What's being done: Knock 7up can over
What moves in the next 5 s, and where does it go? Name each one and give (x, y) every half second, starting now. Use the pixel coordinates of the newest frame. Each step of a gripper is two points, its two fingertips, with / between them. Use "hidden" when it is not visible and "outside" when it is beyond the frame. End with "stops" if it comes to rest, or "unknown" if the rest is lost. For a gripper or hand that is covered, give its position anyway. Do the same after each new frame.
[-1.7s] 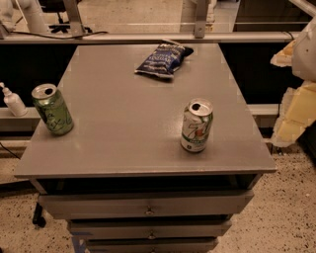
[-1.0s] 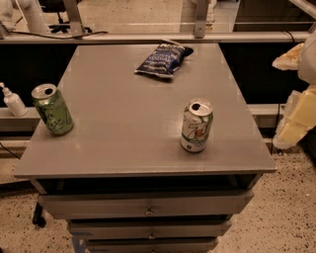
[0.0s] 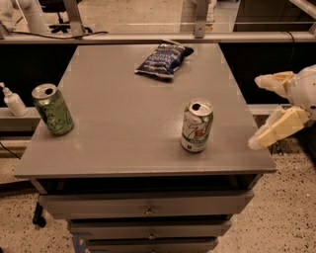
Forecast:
white 7up can: (197, 126) (197, 126) (197, 126) (197, 126) (197, 124) (197, 118) (200, 106) (209, 94) (211, 90) (210, 88) (208, 92)
robot gripper: (256, 81)/(251, 145) (240, 91)/(234, 150) (225, 100)/(216, 155) (208, 107)/(198, 156) (198, 113)/(190, 146) (196, 112)/(188, 133) (198, 100)/(193, 122) (205, 90)/(206, 111) (208, 86)/(211, 106) (207, 84)/(212, 102) (208, 88)/(213, 106)

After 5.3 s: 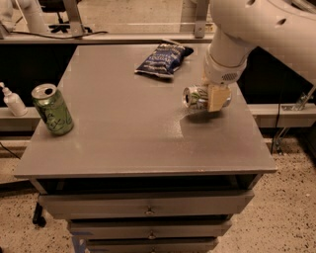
white 7up can: (207, 97) (205, 104) (203, 106) (203, 108) (206, 112) (204, 109) (202, 107) (203, 107) stops
robot gripper: (208, 93)/(213, 111) (206, 99)/(213, 117) (202, 100)/(212, 119) (197, 95)/(216, 121) (188, 79)/(229, 128) (188, 81)/(230, 130) (188, 82)/(231, 131) (190, 82)/(233, 131) (193, 81)/(235, 131) (209, 67)/(246, 120) (230, 53)/(260, 110)

